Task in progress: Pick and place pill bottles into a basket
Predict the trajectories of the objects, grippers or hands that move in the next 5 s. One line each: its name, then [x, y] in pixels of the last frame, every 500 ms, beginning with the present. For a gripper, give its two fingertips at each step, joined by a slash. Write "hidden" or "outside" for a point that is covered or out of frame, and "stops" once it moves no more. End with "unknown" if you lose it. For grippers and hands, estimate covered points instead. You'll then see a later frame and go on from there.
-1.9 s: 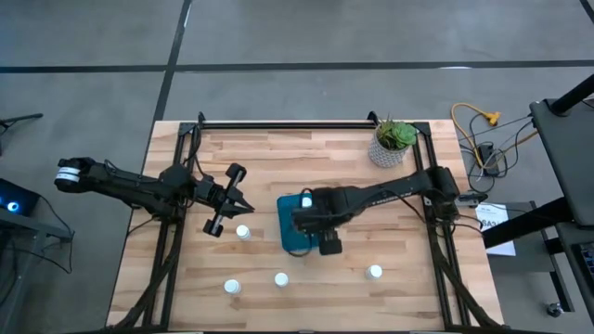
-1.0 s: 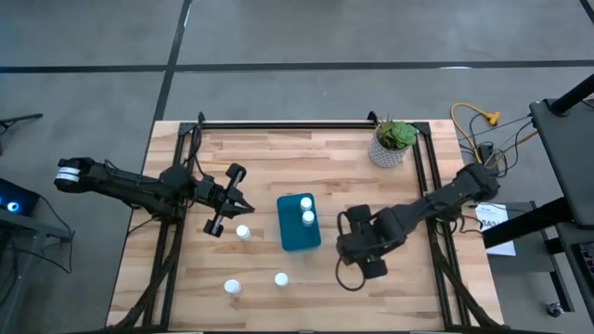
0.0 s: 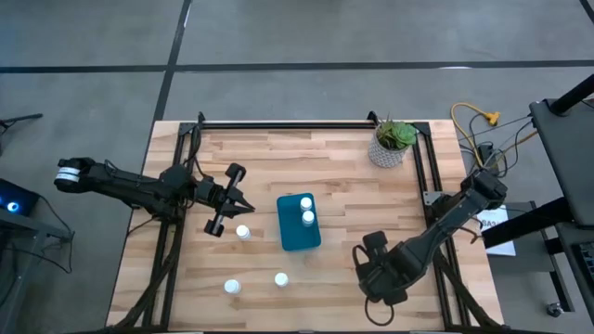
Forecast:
robot's right gripper: [377, 277]/[373, 263] [375, 282]/[370, 268] [375, 281]/[370, 268] [376, 279]/[372, 266] [374, 280]/[370, 268] [373, 280]/[369, 271] [361, 269]/[357, 260] [342, 253]/[338, 244] [326, 241]/[322, 232] [314, 242]/[310, 233] [307, 240]/[303, 232]

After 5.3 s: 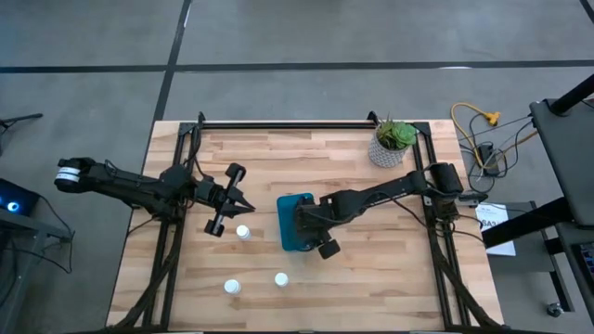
robot's left gripper: [254, 208]/[254, 208] [254, 208]/[254, 208] [254, 208]/[254, 208] [254, 208]/[254, 208] [256, 210]/[256, 210] [251, 211]/[251, 211] [254, 219]/[254, 219] [257, 225]/[257, 225] [261, 227]/[260, 230] [262, 224]/[258, 234] [253, 226]/[249, 236]
robot's right gripper: [308, 240]/[304, 232] [309, 240]/[305, 232] [310, 241]/[304, 230] [304, 240]/[298, 229] [304, 251]/[298, 240] [302, 279]/[294, 267] [308, 263]/[302, 251] [310, 241]/[308, 227] [314, 233]/[313, 219] stops

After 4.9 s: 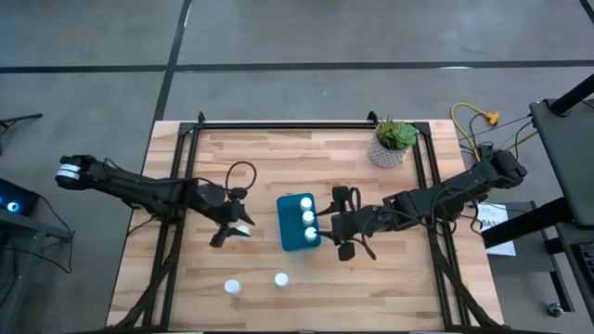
robot's left gripper: [254, 225]/[250, 235] [251, 221]/[244, 239] [241, 222]/[233, 240] [242, 220]/[235, 238] [244, 223]/[237, 240] [247, 226]/[242, 243] [246, 226]/[243, 243] [249, 225]/[246, 242] [248, 227]/[246, 240] [248, 228]/[247, 239] [249, 226]/[248, 235]

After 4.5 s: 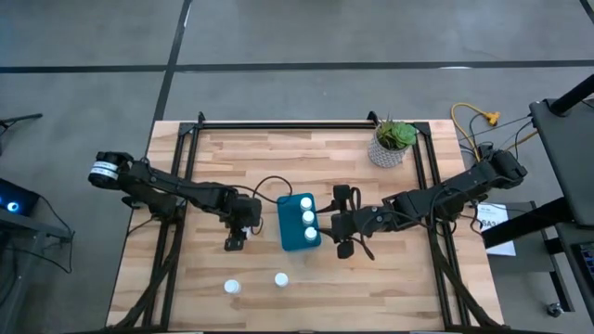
white pill bottle: [245, 232] [251, 226] [257, 220] [263, 214] [273, 210] [283, 206] stops
robot's left gripper: [248, 228]/[247, 239] [249, 226]/[248, 235] [258, 217]/[257, 227] [264, 210]/[263, 220] [276, 206]/[275, 217] [285, 201]/[283, 211] [289, 202]/[287, 211] [291, 203]/[290, 212] [292, 199]/[289, 213] [292, 194]/[290, 208] [294, 192]/[292, 207]
robot's right gripper: [315, 227]/[314, 213] [315, 227]/[314, 213] [315, 224]/[315, 210] [321, 211]/[323, 197] [327, 208]/[330, 193] stops

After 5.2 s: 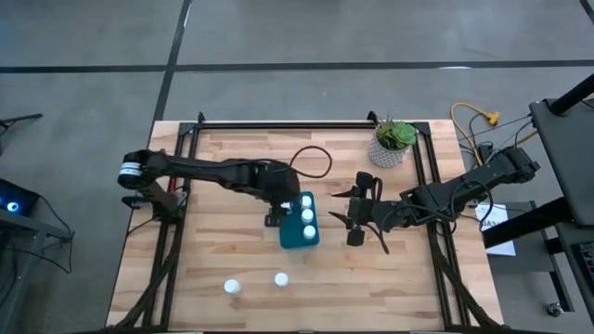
robot's left gripper: [291, 193]/[289, 208] [279, 208]/[276, 225] [267, 232]/[262, 249] [253, 258]/[247, 276] [243, 268]/[237, 285] [235, 279]/[231, 297] [234, 278]/[230, 295] [236, 282]/[232, 299] [235, 282]/[232, 296] [235, 285]/[233, 295] [236, 273]/[234, 283]

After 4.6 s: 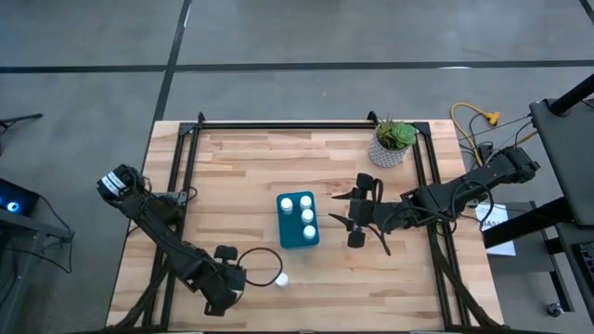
robot's left gripper: [235, 284]/[233, 294] [239, 272]/[237, 282] [255, 253]/[253, 262] [270, 235]/[267, 245] [284, 219]/[281, 228] [286, 211]/[284, 220] [290, 214]/[288, 222] [291, 213]/[289, 221] [291, 207]/[288, 221] [292, 206]/[290, 221] [290, 223]/[286, 239]

